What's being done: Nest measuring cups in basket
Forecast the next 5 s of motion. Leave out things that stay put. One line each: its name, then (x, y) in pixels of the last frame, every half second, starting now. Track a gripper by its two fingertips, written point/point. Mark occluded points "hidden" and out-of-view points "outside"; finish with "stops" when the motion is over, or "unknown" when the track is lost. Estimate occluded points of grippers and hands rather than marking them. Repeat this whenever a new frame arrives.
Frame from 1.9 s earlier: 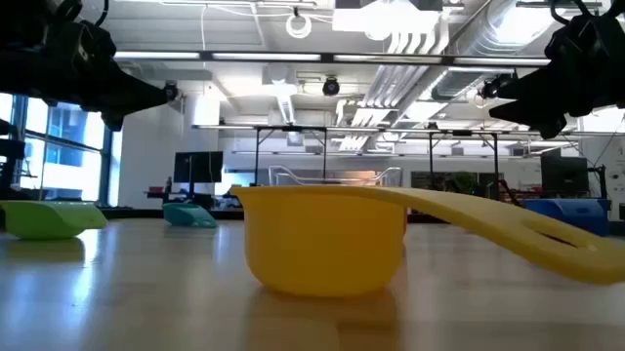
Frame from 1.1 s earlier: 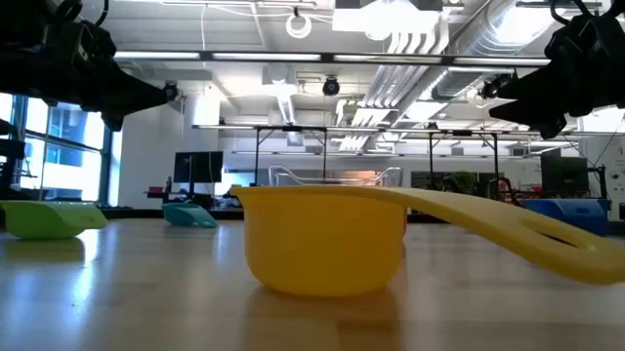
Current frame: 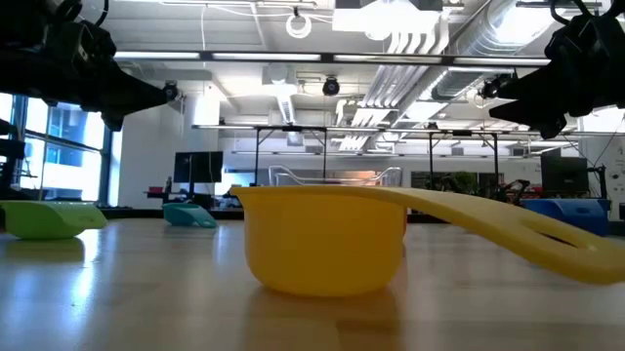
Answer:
robot's left gripper: (168, 100)/(167, 98) (168, 100)/(167, 98) (168, 100)/(167, 98) (168, 101)/(167, 98) (168, 101)/(167, 98) (169, 97)/(168, 95) (171, 87)/(171, 83) (172, 86)/(172, 82) (168, 47)/(166, 36) outside outside

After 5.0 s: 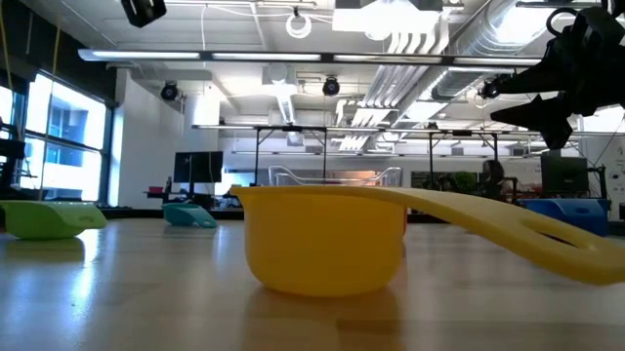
robot's left gripper: outside outside outside outside outside outside outside outside outside outside (39, 168)/(39, 168)

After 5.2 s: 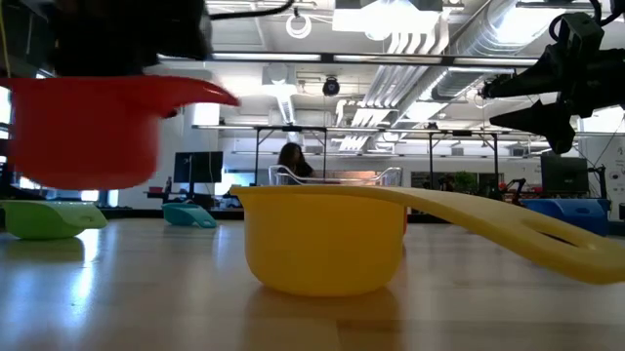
red measuring cup: (99, 127) (284, 83) (341, 43) (354, 75) (367, 107) (376, 136) (372, 152) (370, 166) (371, 173) hidden hidden
robot's left gripper: (129, 156)/(129, 156) (273, 104)/(273, 104) (329, 63)/(329, 62) (344, 79)/(344, 78) (355, 119)/(355, 119) (358, 151)/(358, 151) (354, 164)/(355, 163) (352, 166)/(354, 164) (352, 167)/(355, 164) (350, 166)/(355, 160) (336, 98)/(340, 89)
robot's right gripper: (488, 97)/(488, 122) (488, 97)/(488, 122) (487, 98)/(488, 122) (487, 98)/(488, 123) (487, 98)/(488, 123) (487, 98)/(488, 123) (487, 98)/(488, 122) (487, 98)/(488, 122) (487, 98)/(488, 122) (488, 97)/(488, 122) (486, 62)/(483, 92)

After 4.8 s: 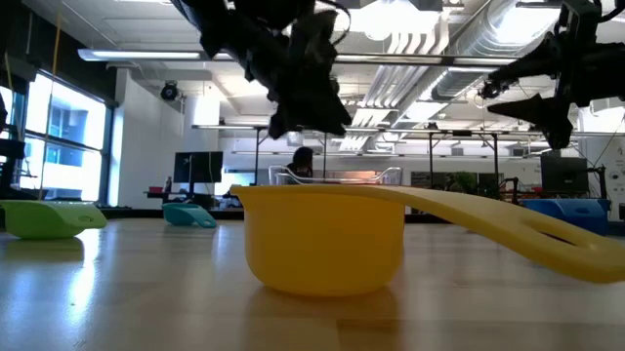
blue measuring cup: (565, 216) (565, 216) (565, 216) (565, 216) (565, 216) (565, 216) (567, 216) (524, 188) (471, 152) (417, 115) (380, 116)
robot's left gripper: (344, 132)/(349, 125) (325, 63)/(328, 54) (306, 55)/(309, 46) (302, 57)/(304, 48) (302, 57)/(304, 49) (291, 63)/(292, 55) (279, 68)/(279, 61) (278, 69)/(278, 62) (268, 77)/(269, 69) stops
robot's right gripper: (486, 79)/(485, 108) (488, 39)/(483, 70) (475, 36)/(482, 61) (512, 101)/(541, 115) (517, 144)/(553, 151) (518, 191)/(556, 189) (515, 216)/(545, 212) (531, 214)/(533, 214) (482, 162)/(482, 162) (404, 106)/(404, 106) (364, 92)/(364, 92)

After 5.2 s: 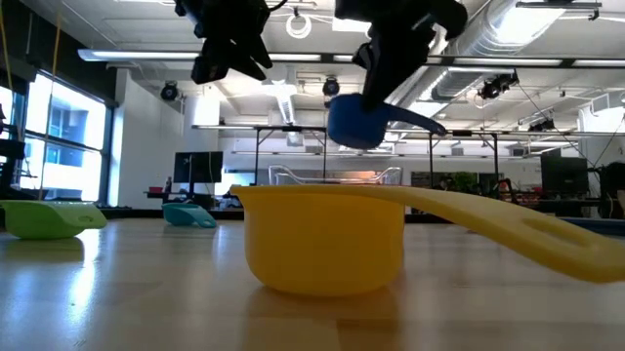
blue measuring cup: (366, 120) (375, 155) (375, 163) (377, 178) (377, 200) (377, 200) (377, 200) (377, 200) (377, 200) (377, 200) hidden
yellow measuring cup: (381, 237) (381, 237) (381, 237) (381, 237) (381, 237) (381, 237) (381, 237) (381, 237) (381, 237) (386, 239) (393, 183)
robot's left gripper: (263, 79)/(268, 70) (263, 79)/(268, 70) (263, 79)/(268, 70) (263, 79)/(268, 70) (262, 77)/(268, 68) (219, 82)/(222, 72) (142, 68)/(140, 55) (74, 38)/(71, 21) (48, 28)/(41, 7) (52, 29)/(46, 9) (53, 30)/(46, 10)
robot's right gripper: (366, 114)/(366, 114) (377, 154)/(377, 154) (377, 157)/(375, 157) (379, 157)/(373, 157) (379, 154)/(375, 156) (371, 103)/(374, 115) (373, 69)/(384, 87) (349, 68)/(373, 101) (345, 157)/(372, 181) (373, 231)/(393, 244) (378, 223)/(379, 224)

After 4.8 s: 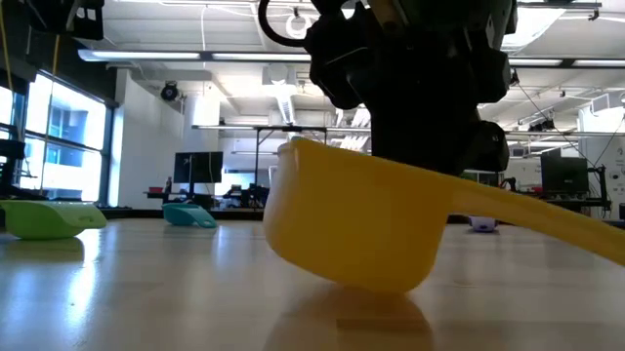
yellow measuring cup: (393, 216) (393, 133) (385, 120) (378, 133) (374, 146) (376, 165) (376, 177) (377, 188) (377, 195) stops
robot's left gripper: (53, 30)/(46, 10) (53, 30)/(47, 10) (56, 30)/(50, 10) (64, 33)/(60, 14) (113, 54)/(115, 39) (135, 63)/(139, 50) (135, 63)/(140, 50) (141, 71)/(145, 59) (91, 96)/(98, 91) (71, 99)/(76, 97) (59, 151)/(62, 151)
robot's right gripper: (383, 239)/(385, 240) (367, 168)/(367, 169) (370, 136)/(370, 136) (359, 143)/(359, 143) (358, 156)/(358, 156) (363, 167)/(363, 167) (364, 168)/(362, 169) (360, 158)/(359, 160) (334, 108)/(335, 112) stops

